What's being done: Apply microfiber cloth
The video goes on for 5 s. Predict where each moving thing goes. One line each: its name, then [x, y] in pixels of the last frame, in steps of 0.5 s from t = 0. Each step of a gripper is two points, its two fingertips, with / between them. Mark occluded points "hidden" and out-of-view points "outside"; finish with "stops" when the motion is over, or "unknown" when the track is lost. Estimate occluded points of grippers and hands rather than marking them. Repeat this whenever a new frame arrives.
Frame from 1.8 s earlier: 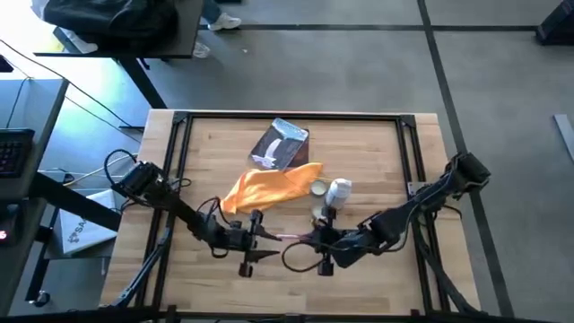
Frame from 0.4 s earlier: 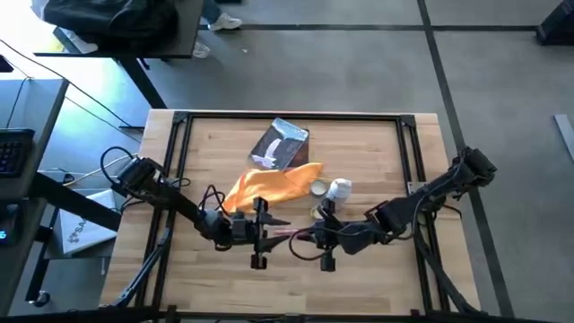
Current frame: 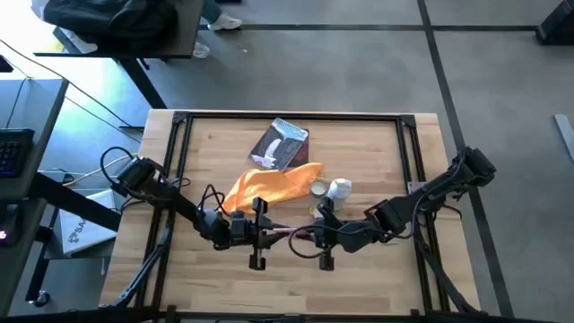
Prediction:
pink smartphone: [283, 231] [279, 231] [265, 214] [272, 200] [279, 187] [286, 173] [296, 157] [306, 141] [317, 132] [321, 139] [320, 138]
left gripper: [289, 227]/[288, 234] [283, 227]/[283, 233] [264, 209]/[266, 213] [270, 194]/[273, 197] [277, 179]/[279, 182] [283, 164]/[285, 167] [296, 147]/[297, 150] [308, 130]/[310, 133] [320, 122]/[322, 125] [324, 128]/[325, 131] [323, 128]/[324, 131]
right gripper: [291, 230]/[291, 236] [295, 225]/[294, 239] [341, 180]/[337, 199] [343, 179]/[338, 198] [344, 177]/[340, 196] [346, 176]/[341, 195] [347, 165]/[342, 184] [349, 155]/[342, 174] [345, 152]/[339, 175] stops

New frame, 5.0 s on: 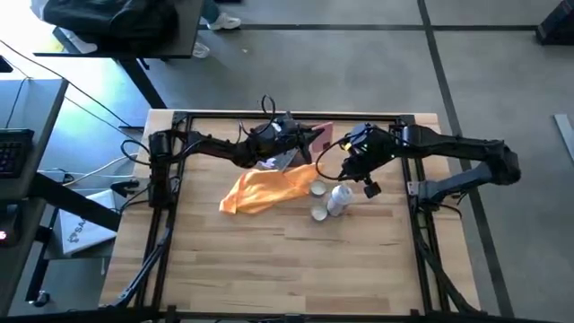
pink smartphone: [320, 138] [323, 145] stops
left gripper: [323, 128]/[324, 131] [326, 134]/[326, 137] stops

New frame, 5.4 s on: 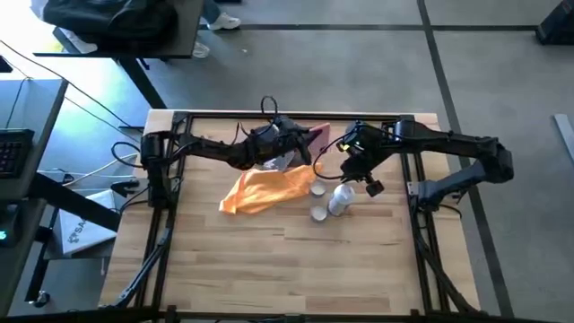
pink smartphone: [317, 140] [320, 134] [326, 139] [330, 157] [327, 161] [319, 170] [323, 161] [318, 162] [316, 156] [314, 138] [316, 128]
left gripper: [321, 128]/[323, 132] [317, 122]/[319, 125] [323, 126]/[325, 129] [328, 143]/[329, 147] [325, 148]/[326, 151] [323, 157]/[324, 160] [326, 148]/[326, 151] [322, 151]/[323, 153] [321, 151]/[322, 154] [321, 147]/[321, 150] [323, 145]/[324, 149]

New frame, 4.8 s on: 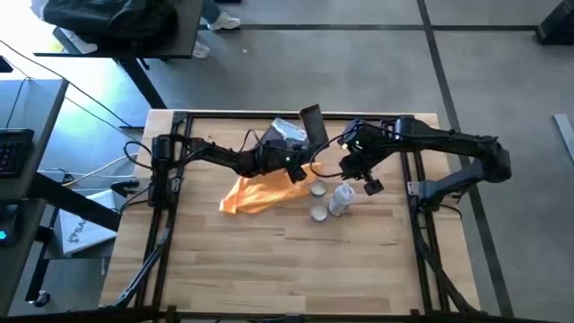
pink smartphone: [314, 127] [319, 130] [325, 134] [330, 138] [331, 138] [333, 138] [333, 138] [327, 140] [323, 140] stops
left gripper: [321, 144]/[322, 148] [325, 147]/[326, 150] [329, 149]/[330, 153] [334, 152]/[335, 155] [334, 153]/[335, 156] [335, 154]/[336, 157] [335, 155]/[336, 158] [332, 156]/[333, 160] [330, 157]/[331, 160] stops

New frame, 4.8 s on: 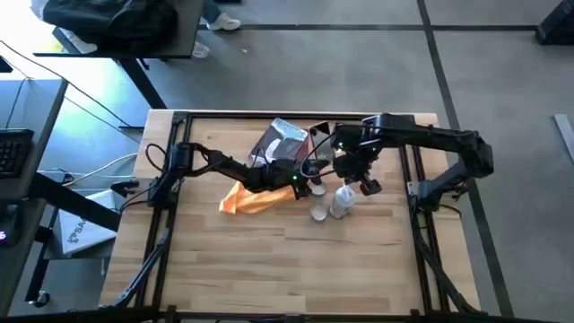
pink smartphone: [322, 144] [321, 142] [322, 145] [318, 145] [314, 149] [309, 155] stops
left gripper: [327, 161]/[328, 164] [327, 159]/[328, 163] [327, 162]/[328, 165] [324, 162]/[325, 166] [321, 167]/[323, 170] [317, 173]/[319, 175] stops
right gripper: [339, 154]/[343, 182] [339, 150]/[342, 175] [338, 153]/[341, 179] [336, 156]/[338, 182] [334, 157]/[338, 184] [334, 159]/[340, 186] [333, 161]/[341, 189] [333, 161]/[340, 189] stops

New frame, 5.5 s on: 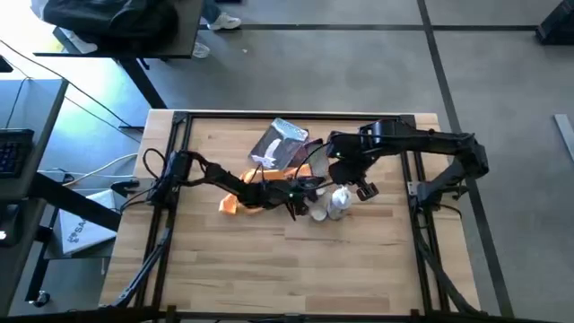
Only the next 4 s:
pink smartphone: [318, 160] [326, 154] [326, 154] [328, 156] [332, 158] [333, 160] [322, 161] [318, 170] [316, 186]
white spray bottle: [339, 204] [339, 204] [339, 204] [340, 208] [342, 213] stops
left gripper: [325, 177]/[326, 180] [329, 172]/[330, 175] [329, 171]/[330, 175] [331, 173]/[332, 177] [334, 175]/[334, 179] [333, 177]/[334, 180] [323, 176]/[323, 180] [320, 183]/[319, 186] [320, 200]/[319, 204]
right gripper: [332, 163]/[335, 184] [328, 165]/[331, 183] [327, 166]/[329, 184] [327, 166]/[330, 184] [328, 166]/[332, 185] [332, 169]/[335, 189] [349, 181]/[348, 205] [351, 208]/[350, 226] [345, 242]/[344, 255]

